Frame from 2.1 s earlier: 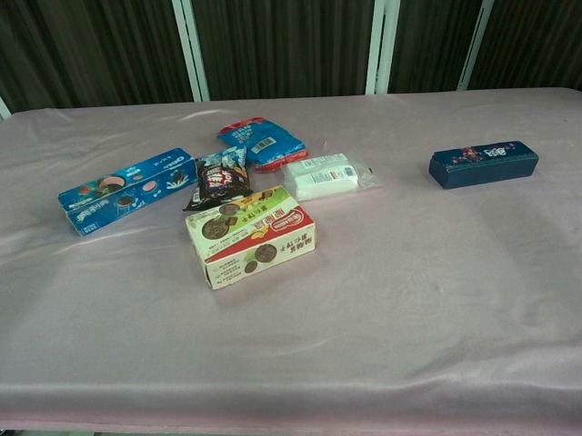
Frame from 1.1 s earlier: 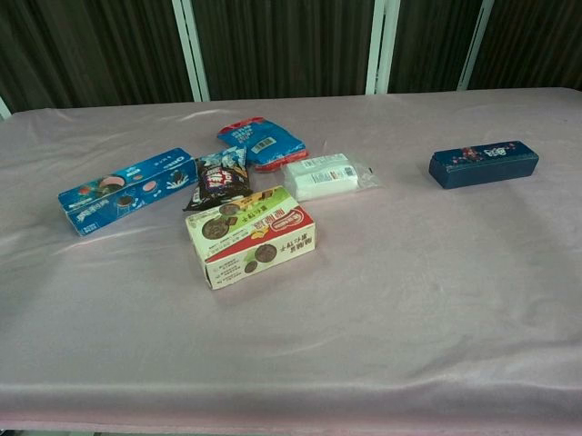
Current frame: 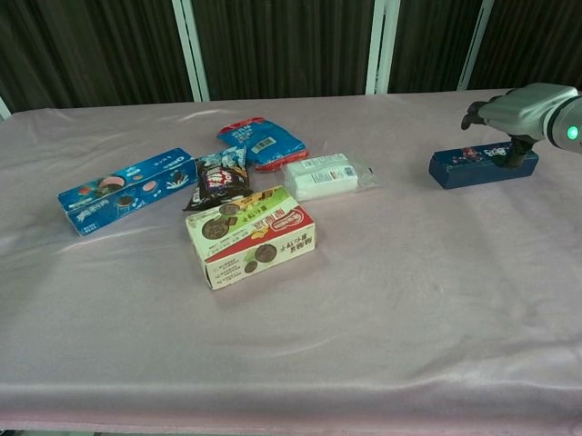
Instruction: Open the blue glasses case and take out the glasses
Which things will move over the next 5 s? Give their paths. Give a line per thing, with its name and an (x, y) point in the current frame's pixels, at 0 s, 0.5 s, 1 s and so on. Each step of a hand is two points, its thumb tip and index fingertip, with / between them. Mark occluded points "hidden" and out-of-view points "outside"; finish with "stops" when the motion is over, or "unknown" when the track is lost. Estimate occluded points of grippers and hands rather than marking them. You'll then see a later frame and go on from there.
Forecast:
dark blue glasses case: (483, 164) (483, 164) (483, 167) (488, 178) (504, 180) (512, 177) (509, 175) (508, 175) (507, 175) (504, 173) (481, 191)
five-fingered robot hand: (495, 161)/(464, 127) (475, 164)/(448, 142) (478, 181)/(447, 159) (511, 208)/(467, 189) (579, 227)/(527, 202) (580, 206)/(552, 179) (580, 179)/(554, 149) (568, 170)/(530, 134) (531, 184)/(485, 146) (512, 193)/(478, 164) (490, 210)/(455, 184)

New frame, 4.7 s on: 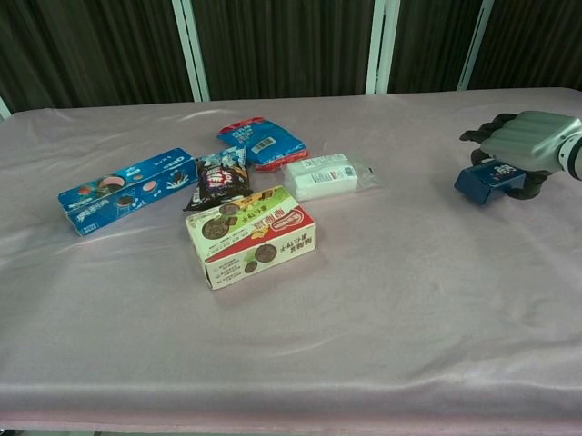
dark blue glasses case: (503, 173) (462, 208) (459, 209) (458, 209) (458, 209) (458, 209) (458, 209) (458, 209) (454, 209) (450, 207) (449, 206)
five-fingered robot hand: (509, 193)/(476, 165) (474, 224)/(436, 201) (480, 232)/(422, 182) (507, 198)/(454, 157) (511, 201)/(468, 172) (501, 196)/(469, 177) (498, 197)/(469, 179) (495, 196)/(470, 181) (490, 194)/(475, 183) (468, 179)/(463, 175) (440, 154)/(409, 122)

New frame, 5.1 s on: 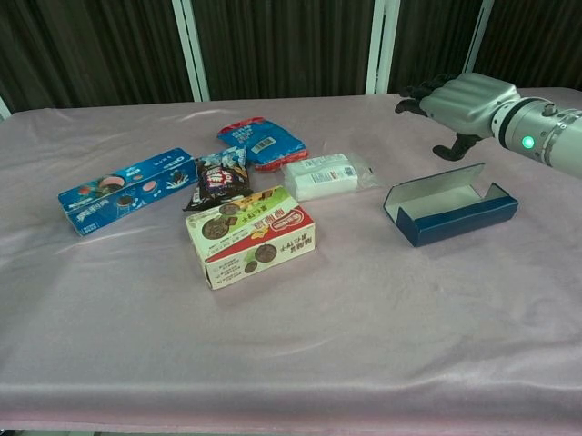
dark blue glasses case: (449, 206) (447, 204) (444, 202) (442, 202) (419, 214) (441, 240) (477, 257) (499, 250) (505, 248) stops
wire-framed glasses: hidden hidden hidden hidden hidden (468, 236) (480, 239) (481, 228) stops
five-fingered robot hand: (435, 149)/(397, 111) (477, 188)/(437, 157) (488, 217)/(448, 191) (458, 233)/(421, 211) (463, 263)/(424, 237) (541, 292)/(489, 264) (580, 286)/(544, 259) (577, 241)/(535, 217) (580, 216)/(544, 190) (525, 208)/(496, 187) (499, 211)/(478, 197)

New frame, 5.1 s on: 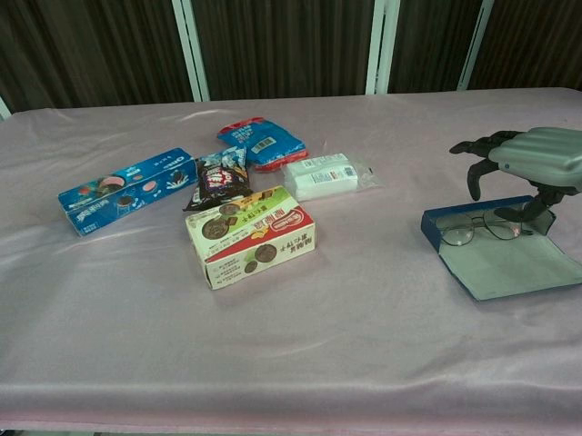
dark blue glasses case: (505, 248) (505, 248) (505, 248) (505, 247) (501, 237) (487, 208) (486, 210) (522, 182) (540, 188) stops
wire-framed glasses: (480, 226) (480, 226) (480, 227) (481, 226) (478, 211) (476, 188) (491, 249) (496, 254) stops
five-fingered robot hand: (496, 212)/(476, 199) (488, 215)/(475, 204) (481, 213)/(469, 203) (479, 213)/(468, 203) (478, 197)/(467, 187) (473, 169)/(464, 155) (472, 173)/(465, 161) (513, 145)/(507, 133) (527, 169)/(522, 146) (490, 188)/(456, 155) (508, 238)/(480, 222)

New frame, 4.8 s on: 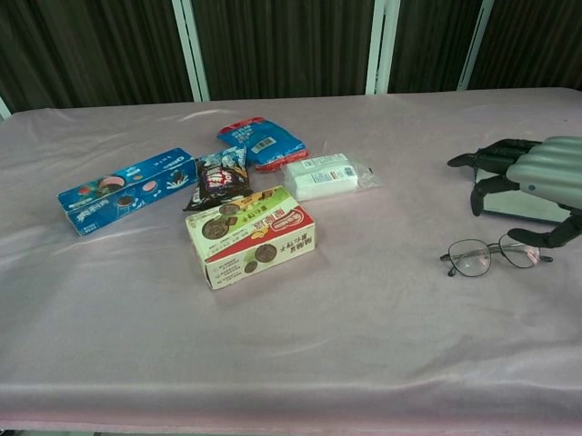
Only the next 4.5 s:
wire-framed glasses: (496, 254) (496, 254) (496, 254) (496, 254) (505, 259) (500, 258) (460, 236) (366, 234) (346, 262) (350, 268)
five-fingered robot hand: (509, 233)/(477, 213) (507, 247)/(485, 235) (505, 252)/(490, 245) (504, 255)/(495, 251) (505, 258)/(504, 253) (497, 257)/(499, 252) (458, 235)/(460, 230) (365, 233)/(368, 227) (344, 259)/(346, 254) (369, 255)/(313, 185)

